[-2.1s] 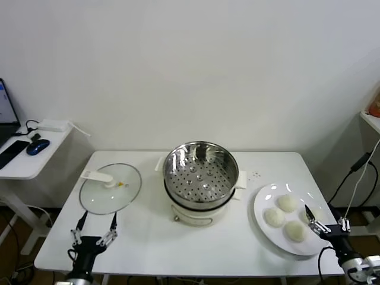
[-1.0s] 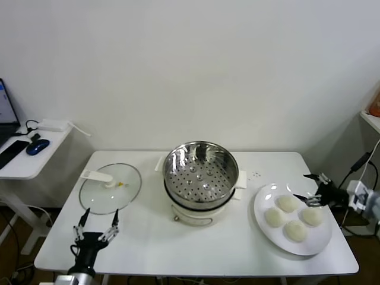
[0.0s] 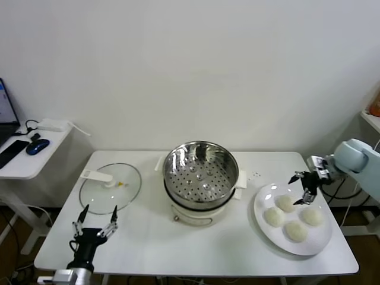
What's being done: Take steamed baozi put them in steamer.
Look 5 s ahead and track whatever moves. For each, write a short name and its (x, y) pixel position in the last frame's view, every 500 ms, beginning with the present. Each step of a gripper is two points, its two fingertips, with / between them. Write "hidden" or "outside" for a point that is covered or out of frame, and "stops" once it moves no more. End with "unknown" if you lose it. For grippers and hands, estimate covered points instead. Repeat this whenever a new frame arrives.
white baozi: (287, 203) (287, 203) (287, 203) (286, 203) (285, 201) (285, 191) (272, 167) (241, 142) (213, 143) (202, 153) (200, 161)
robot's left gripper: (88, 203)/(115, 204) (88, 202)/(115, 203) (86, 203)/(114, 203) (85, 203)/(113, 204) (85, 203)/(113, 204) (84, 204)/(112, 204) (85, 205)/(113, 206) (84, 204)/(112, 205) (80, 203)/(109, 204) (78, 205)/(107, 205) (75, 205)/(104, 204)
robot's right gripper: (289, 183)/(294, 204) (286, 184)/(294, 204) (284, 190)/(293, 209) (284, 193)/(292, 212) (283, 194)/(290, 210) (282, 186)/(289, 202) (265, 157)/(275, 173) (230, 130)/(245, 143) (200, 140)/(218, 147) (194, 152)/(212, 156) (192, 160)/(210, 163)

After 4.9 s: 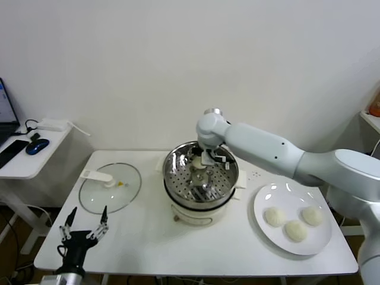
white baozi: (274, 217) (274, 217) (274, 217) (274, 217) (274, 217) (274, 217) (274, 217) (274, 217) (274, 215) (271, 207) (263, 179)
robot's right gripper: (192, 159)/(210, 162) (191, 161)/(210, 163) (193, 157)/(214, 161) (222, 148)/(242, 159) (267, 167)/(279, 187) (276, 193)/(284, 214) (274, 203)/(281, 224) (271, 205)/(278, 226) (271, 208)/(277, 226) (273, 202)/(278, 219) (264, 173)/(268, 190)

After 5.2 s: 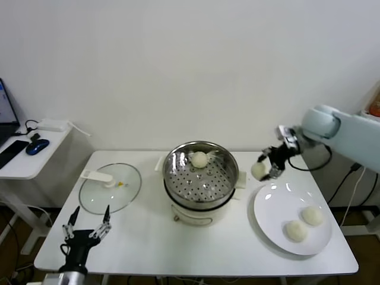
white baozi: (260, 170) (225, 159) (197, 164) (185, 172) (181, 176) stops
robot's right gripper: (256, 162)/(260, 179) (221, 148)/(224, 164) (192, 157)/(195, 173) (183, 166)/(185, 181) (179, 169)/(182, 185) (183, 162)/(188, 181) (223, 154)/(231, 174) (271, 178)/(282, 200) (294, 209)/(305, 233) (300, 216)/(311, 239) (294, 217)/(304, 240)

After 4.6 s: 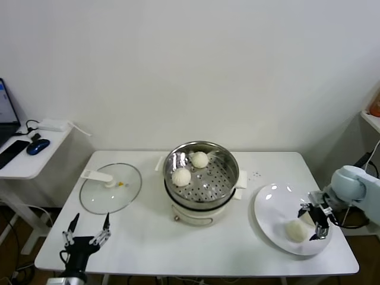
white baozi: (296, 231) (296, 231) (295, 229) (291, 214) (273, 185) (240, 166) (217, 173) (207, 185) (203, 191) stops
robot's right gripper: (299, 216)/(310, 240) (292, 218)/(303, 240) (291, 221)/(299, 238) (290, 215)/(298, 231) (268, 176)/(283, 190) (229, 160)/(248, 167) (203, 170)/(222, 171) (198, 185)/(216, 183) (194, 192)/(213, 189) (195, 196)/(213, 192) (192, 193)/(215, 189)

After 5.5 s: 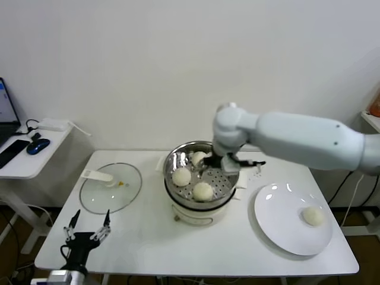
white baozi: (312, 216) (312, 216) (312, 216) (312, 216) (312, 216) (312, 216) (312, 216) (312, 213) (309, 206) (278, 183) (247, 159)
robot's left gripper: (79, 209)/(108, 209) (83, 204)/(111, 205) (87, 199)/(115, 200) (86, 201)/(114, 202) (84, 202)/(113, 203) stops
robot's right gripper: (199, 176)/(224, 176) (238, 157)/(256, 175) (289, 172)/(298, 194) (316, 191)/(326, 213) (314, 199)/(325, 221) (310, 204)/(320, 225) (309, 205)/(319, 225) (310, 206)/(318, 222) (309, 201)/(316, 217) (285, 175)/(291, 191) (251, 152)/(257, 167)

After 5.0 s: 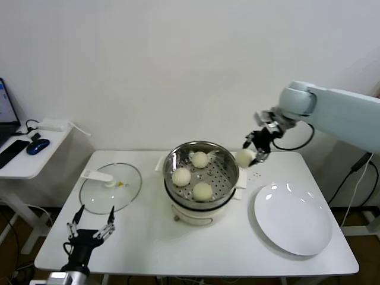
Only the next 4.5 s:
white baozi: (245, 158) (223, 159) (217, 167) (217, 171) stops
robot's right gripper: (248, 151)/(255, 167) (225, 150)/(231, 165) (217, 159)/(223, 173) (218, 165)/(224, 179) (217, 162)/(224, 180) (216, 154)/(223, 172) (217, 142)/(222, 162) (230, 136)/(229, 158) (241, 133)/(229, 153) (269, 150)/(248, 161)

